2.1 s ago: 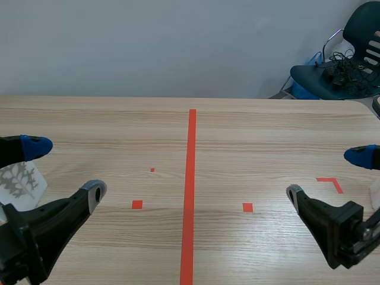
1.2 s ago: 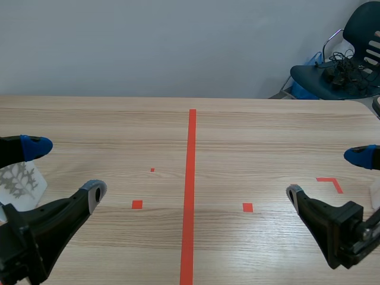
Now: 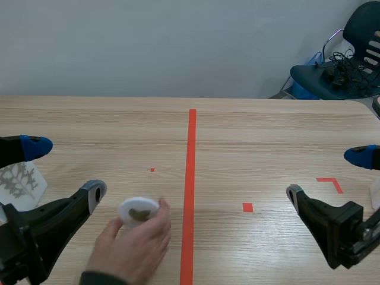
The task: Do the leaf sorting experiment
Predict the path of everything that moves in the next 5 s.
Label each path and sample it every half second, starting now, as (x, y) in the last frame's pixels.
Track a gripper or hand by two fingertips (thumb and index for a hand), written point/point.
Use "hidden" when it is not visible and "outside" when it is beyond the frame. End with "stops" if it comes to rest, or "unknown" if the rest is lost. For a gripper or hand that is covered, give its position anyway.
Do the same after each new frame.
white stand with broad lobed leaf: (140, 214) (170, 180) (170, 180) (170, 180) (170, 180) (170, 179) (183, 166) (269, 140) (363, 168) (364, 187) (363, 192)
human hand: (120, 220)/(163, 201) (144, 194)/(203, 186) outside outside outside outside outside outside outside outside outside
robot's right gripper: (297, 187)/(351, 155) (297, 187)/(351, 155) (291, 184)/(340, 151) (218, 181)/(256, 160) (159, 179)/(197, 154) (163, 185)/(180, 174) (172, 173)/(174, 171) (277, 141)/(281, 140) (366, 172)/(370, 172) (369, 190)/(373, 191) (350, 153)/outside

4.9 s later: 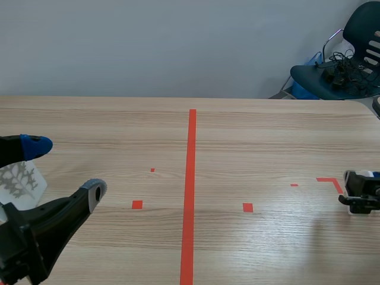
white stand with small fern-like leaf: hidden hidden (150, 210) (164, 198) (171, 193) (171, 193) (171, 193) (126, 196) (81, 198) (36, 201) (36, 204)
human hand: outside outside (132, 210)/(170, 195) (118, 247)/(155, 228) outside outside outside outside outside outside outside
robot's left gripper: (51, 149)/(98, 183) (51, 149)/(98, 183) (51, 149)/(98, 183) (52, 152)/(99, 186) (82, 183)/(121, 221) (136, 191)/(168, 218) (165, 191)/(179, 204) (175, 196)/(176, 196) (83, 185)/(84, 185) (36, 201)/(37, 201) (27, 207)/(40, 206)
robot's right gripper: (353, 173)/(377, 175) (329, 81)/outside (312, 166)/(370, 137) (313, 159)/(371, 130) stops

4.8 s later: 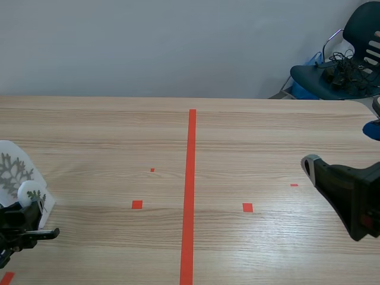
tall white stand with narrow leaf: hidden hidden (143, 217) (175, 203) (201, 192) (201, 192) (202, 191) (203, 188) (262, 156) (333, 157) (355, 177)
robot's left gripper: (34, 205)/(36, 205) outside/(21, 160) outside/(26, 89) (31, 104)/(74, 134) (37, 134)/(78, 164) (32, 150)/(71, 174) (32, 150)/(71, 174) (32, 150)/(71, 174) (32, 150)/(71, 174) (31, 147)/(70, 171) (30, 145)/(70, 169)
robot's right gripper: (313, 158)/(371, 129) (313, 158)/(371, 129) (312, 153)/(371, 125) (312, 147)/(371, 119) (309, 151)/(367, 123) (229, 208)/(266, 175) (176, 211)/(211, 180) (207, 195)/(210, 192) (251, 129)/(254, 127) (350, 164)/(354, 163) (352, 186)/(356, 187)

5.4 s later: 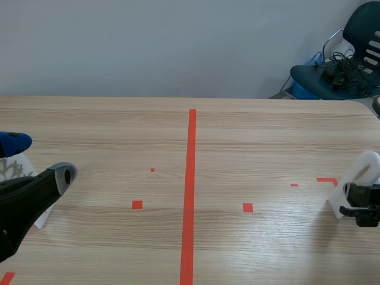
wide white stand with ginkgo leaf: hidden (152, 204) (156, 204) (157, 204) (157, 204) (190, 191) (232, 176) (285, 187) (319, 204) (326, 207) (326, 207)
human hand: outside (124, 202)/(182, 195) (92, 246)/(154, 233) outside outside outside outside outside (141, 201)/(183, 198) outside outside
robot's left gripper: (30, 145)/(70, 169) (30, 144)/(69, 168) (30, 144)/(69, 168) (30, 144)/(69, 167) (30, 135)/(70, 158) stops
robot's right gripper: (350, 185)/(365, 186) (349, 92)/outside (316, 115)/(373, 84) (217, 187)/(262, 151) (148, 208)/(186, 177) (148, 213)/(152, 209) (192, 157)/(196, 154) (286, 190)/(291, 188) (314, 202)/(318, 202) (308, 191)/(333, 189) (277, 79)/(339, 65)

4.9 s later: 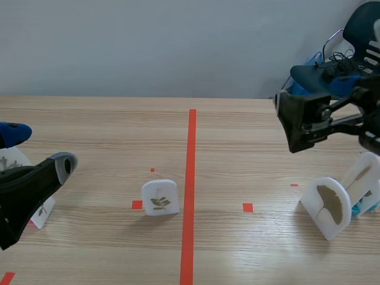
white stand with small fern-like leaf: (36, 204) (36, 204) (36, 204) (36, 204) (36, 204) (36, 204) (33, 204) (22, 203) stops
white stand with sprig of oval leaflets: (160, 198) (160, 198) (160, 198) (153, 198) (116, 197) (79, 196) (50, 211) (40, 210) stops
robot's left gripper: (30, 135)/(70, 158) (59, 157)/(94, 196) (112, 179)/(145, 206) (157, 185)/(184, 207) (166, 199)/(167, 200) (98, 173)/(99, 174) (53, 208)/(55, 208) (29, 211)/(54, 209) outside/(27, 144) (20, 114)/(68, 135) (20, 116)/(68, 136)
robot's right gripper: (283, 96)/(335, 87) (269, 132)/(335, 92) (290, 126)/(360, 90) (295, 128)/(366, 95) (295, 128)/(367, 95) (295, 128)/(367, 95) (295, 128)/(367, 95) (295, 128)/(367, 95) (295, 121)/(368, 88) stops

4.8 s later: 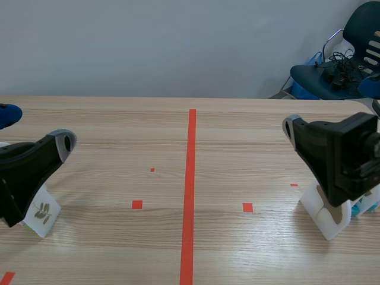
wide white stand with ginkgo leaf: (326, 207) (326, 207) (326, 207) (326, 207) (326, 207) (326, 207) (326, 207) (328, 207) (340, 206) (345, 208) (347, 208)
white stand with maple leaf: hidden hidden (200, 211) (200, 211) (200, 211) (204, 206) (249, 167) (308, 192) (317, 212) (320, 211) (321, 211)
robot's right gripper: (295, 120)/(368, 87) (295, 120)/(368, 87) (294, 122)/(366, 90) (227, 203)/(273, 171) (176, 234)/(215, 200) (195, 212)/(198, 209) (250, 171)/(254, 169) (304, 181)/(308, 180) (319, 203)/(323, 202) (311, 189)/(338, 186) (287, 113)/(348, 100)

